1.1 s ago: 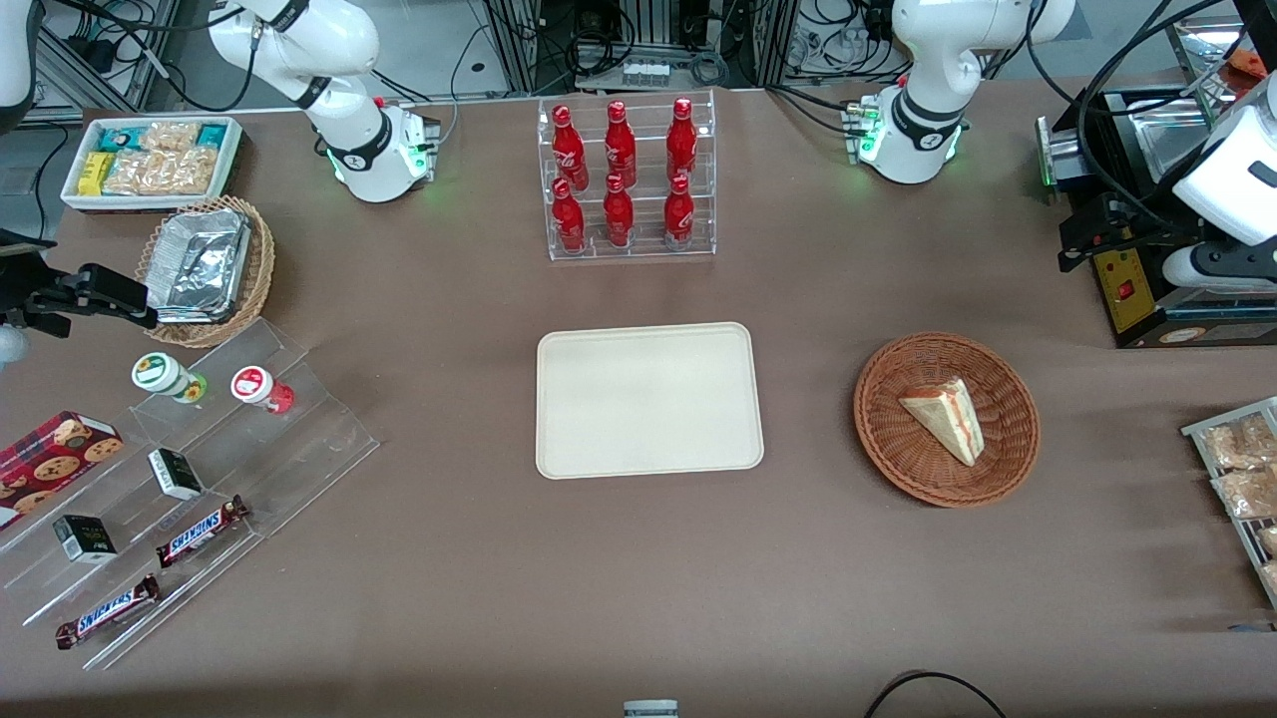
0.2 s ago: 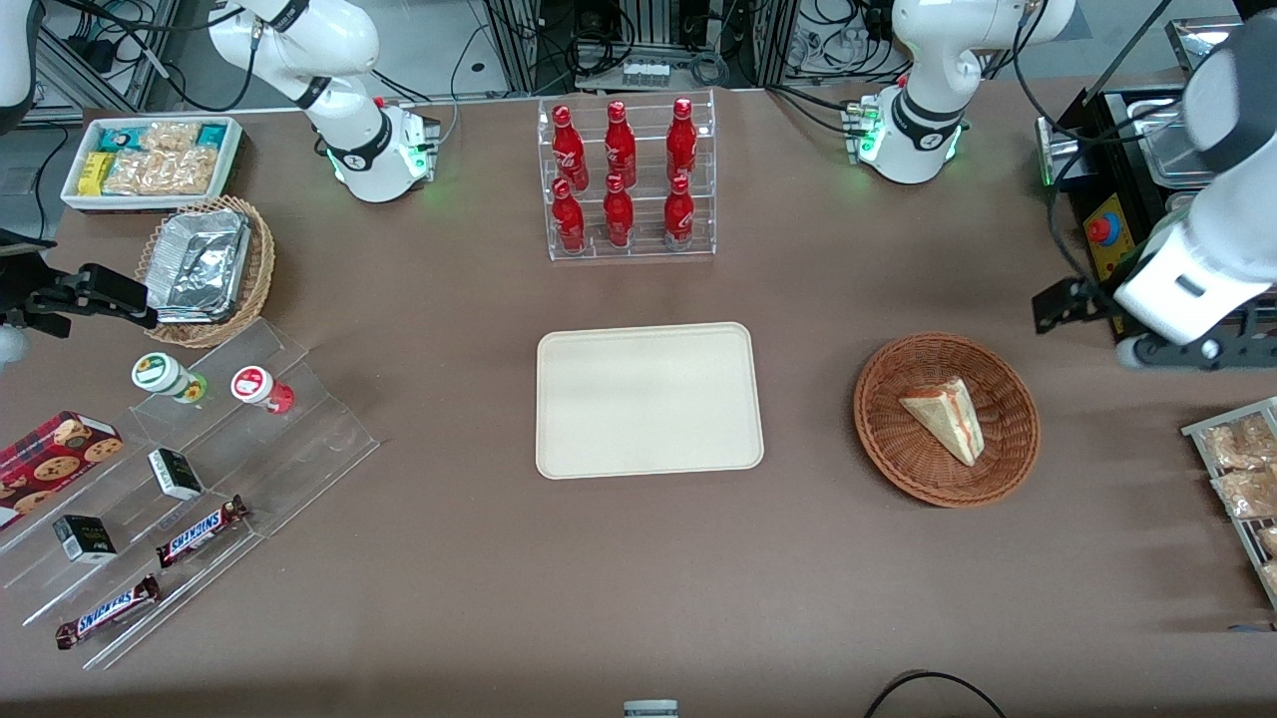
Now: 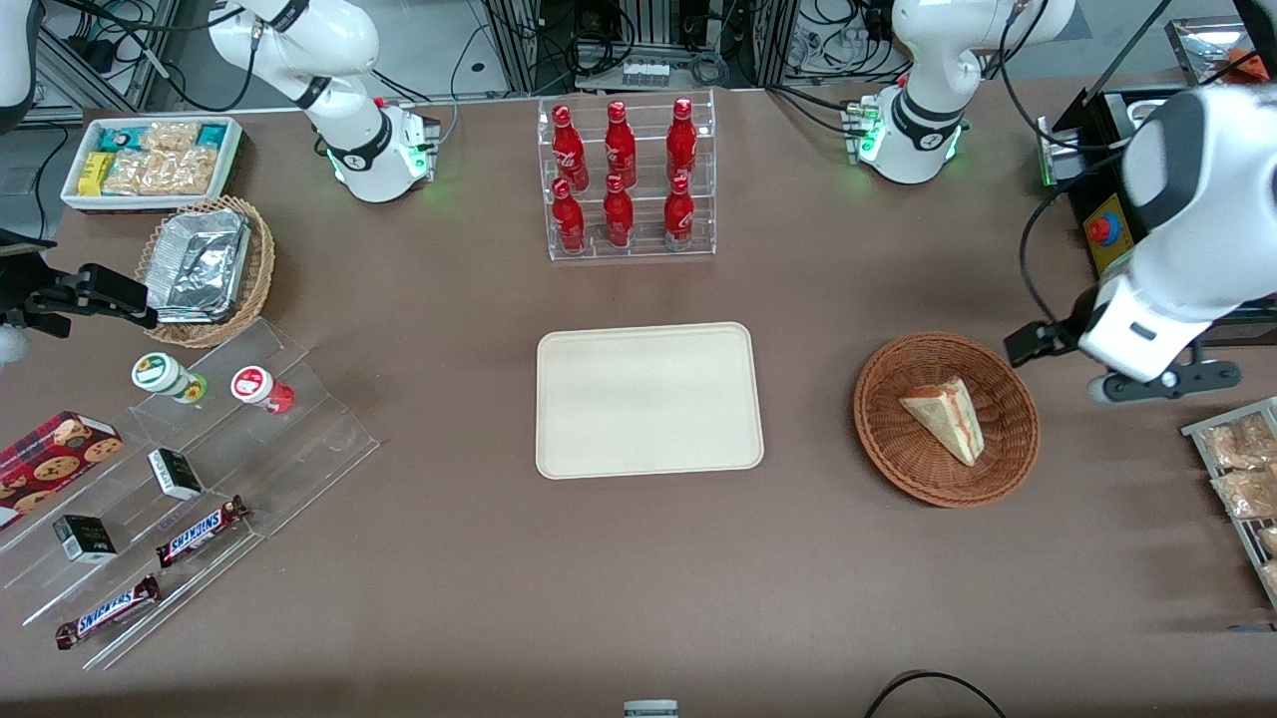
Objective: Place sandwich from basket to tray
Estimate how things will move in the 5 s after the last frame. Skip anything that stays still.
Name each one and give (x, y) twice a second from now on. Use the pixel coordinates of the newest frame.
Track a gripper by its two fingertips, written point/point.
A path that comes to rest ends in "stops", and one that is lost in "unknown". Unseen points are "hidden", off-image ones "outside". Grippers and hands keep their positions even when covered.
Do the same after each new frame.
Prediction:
triangular sandwich: (948, 419) (948, 419) (948, 419) (946, 416) (940, 403) (933, 391) (896, 377) (752, 377) (671, 389) (656, 387) (646, 385)
gripper: (1014, 361)/(1085, 351) (977, 395)/(1027, 364) (943, 408)/(987, 378) (929, 407)/(973, 379) (929, 412)/(961, 391) (961, 386)/(974, 378) (891, 348)/(903, 343) (741, 345)/(752, 343) (665, 360)/(675, 359) (654, 364)/(663, 364) (644, 363)/(653, 363)

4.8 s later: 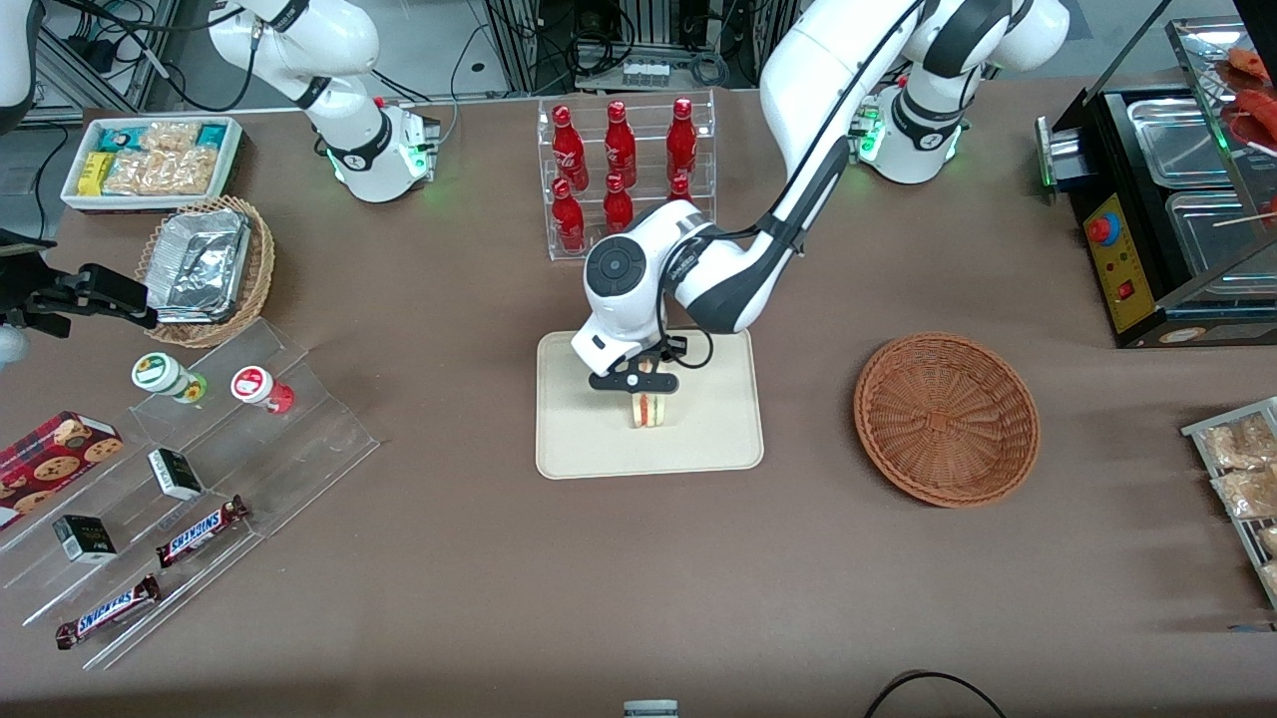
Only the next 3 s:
gripper: (645, 363)/(654, 363) (636, 363)/(661, 363) (632, 373)/(688, 366) (721, 373)/(783, 348) (872, 355)/(942, 322) (1023, 290)/(1104, 267) (1075, 251)/(1160, 240)

